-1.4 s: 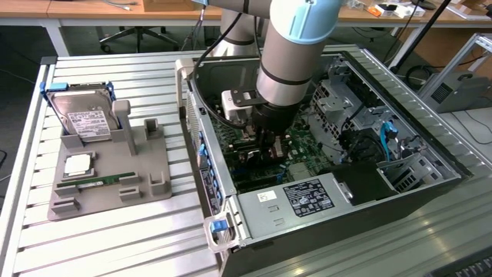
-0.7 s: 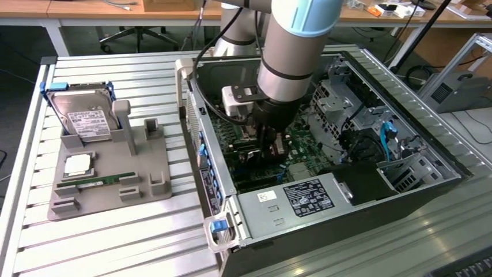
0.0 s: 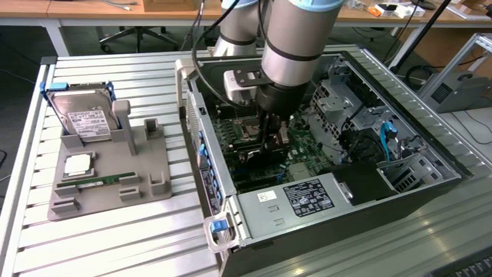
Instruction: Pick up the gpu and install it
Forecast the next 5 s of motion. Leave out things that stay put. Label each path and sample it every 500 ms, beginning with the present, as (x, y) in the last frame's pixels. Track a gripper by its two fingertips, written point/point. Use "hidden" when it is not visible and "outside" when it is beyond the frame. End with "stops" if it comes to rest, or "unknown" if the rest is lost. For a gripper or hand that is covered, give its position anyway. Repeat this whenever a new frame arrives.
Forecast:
gripper: (262, 139)/(266, 149) (265, 132)/(268, 142) (267, 125)/(270, 135) (268, 120)/(272, 130) (268, 120)/(272, 130) (268, 120)/(272, 130) (268, 120)/(272, 130) (270, 125)/(270, 126) (262, 131)/(262, 131) stops

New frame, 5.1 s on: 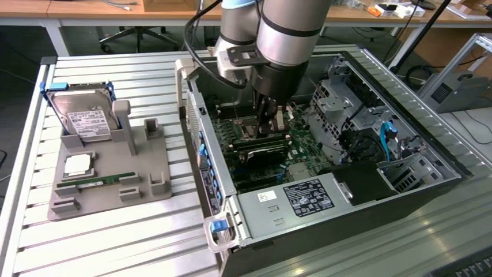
gripper: (260, 134)/(260, 134) (259, 135)/(259, 135) (258, 138)/(258, 139) (258, 139)/(258, 139) (257, 141)/(257, 141) (257, 142)/(257, 143) (256, 144)/(257, 144) stops

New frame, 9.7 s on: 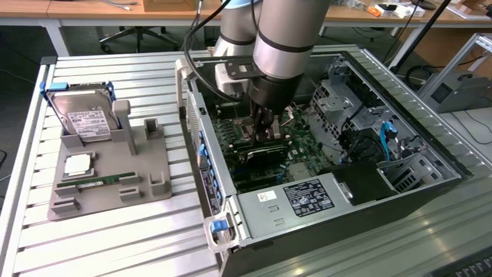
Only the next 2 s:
gripper: (257, 140)/(257, 141) (257, 140)/(257, 140) (262, 139)/(262, 139) (264, 135)/(264, 135) (266, 129)/(266, 129)

